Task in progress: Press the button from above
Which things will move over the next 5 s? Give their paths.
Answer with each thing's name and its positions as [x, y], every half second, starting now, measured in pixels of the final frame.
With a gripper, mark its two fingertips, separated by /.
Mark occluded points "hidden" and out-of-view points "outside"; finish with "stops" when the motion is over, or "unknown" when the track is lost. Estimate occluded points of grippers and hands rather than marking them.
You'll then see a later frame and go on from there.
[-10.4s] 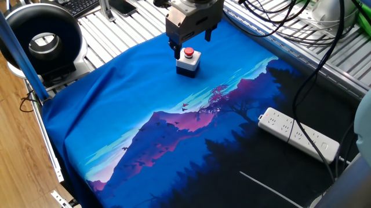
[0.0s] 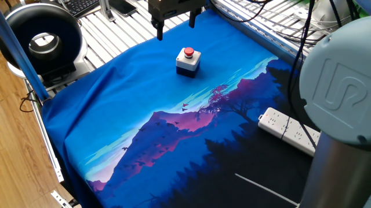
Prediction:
gripper: [176, 34]/[178, 33] [176, 33]/[178, 32] [171, 31]/[173, 30] [142, 32]/[161, 26] [143, 31]/[156, 26] [150, 29]/[156, 27] [156, 29]/[158, 28] [159, 29]/[160, 28] [161, 28]/[163, 27] [164, 29]/[165, 28] [165, 29]/[167, 28]

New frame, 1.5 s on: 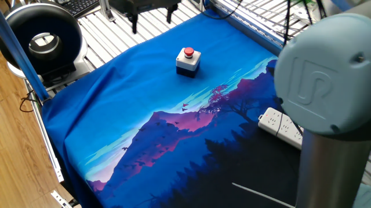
gripper: [143, 31]/[163, 26] [143, 31]/[155, 27] [149, 29]/[155, 27] [155, 29]/[157, 28] [158, 29]/[160, 28] [161, 28]/[163, 27] [164, 29]/[165, 28] [165, 29]/[167, 28] [167, 30]/[168, 28] [169, 31]/[171, 30] [170, 32]/[172, 31]

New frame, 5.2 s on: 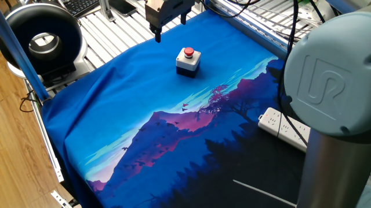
gripper: [170, 33]/[172, 32] [169, 35]/[170, 34] [167, 36]/[168, 35] [170, 33]/[172, 31] [171, 35]/[172, 34] [173, 37]/[174, 36] [172, 38]/[174, 37] [172, 38]/[174, 37] [171, 39]/[173, 38] [170, 40]/[171, 39] [167, 41]/[170, 39]

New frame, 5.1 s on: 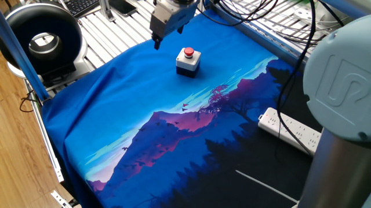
gripper: [161, 42]/[171, 37] [129, 35]/[157, 27] [127, 32]/[149, 23] [137, 28]/[157, 14] [136, 21]/[146, 14] [135, 21]/[145, 14] [140, 16]/[142, 15] [116, 23]/[142, 13] [115, 23]/[144, 9] [136, 15]/[141, 12] [139, 15]/[144, 12]

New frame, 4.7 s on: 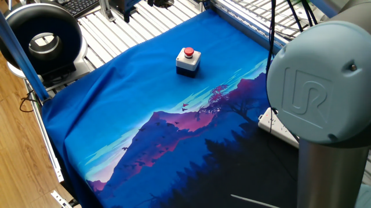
gripper: [138, 15]/[143, 12] [140, 15]/[145, 12] [141, 16]/[146, 12] [149, 16]/[150, 15] [161, 26]/[162, 25] [174, 34]/[175, 33] [179, 32]/[180, 30] [180, 31]/[181, 29] [178, 37]/[179, 36] [176, 41]/[178, 40] [178, 41]/[179, 40]

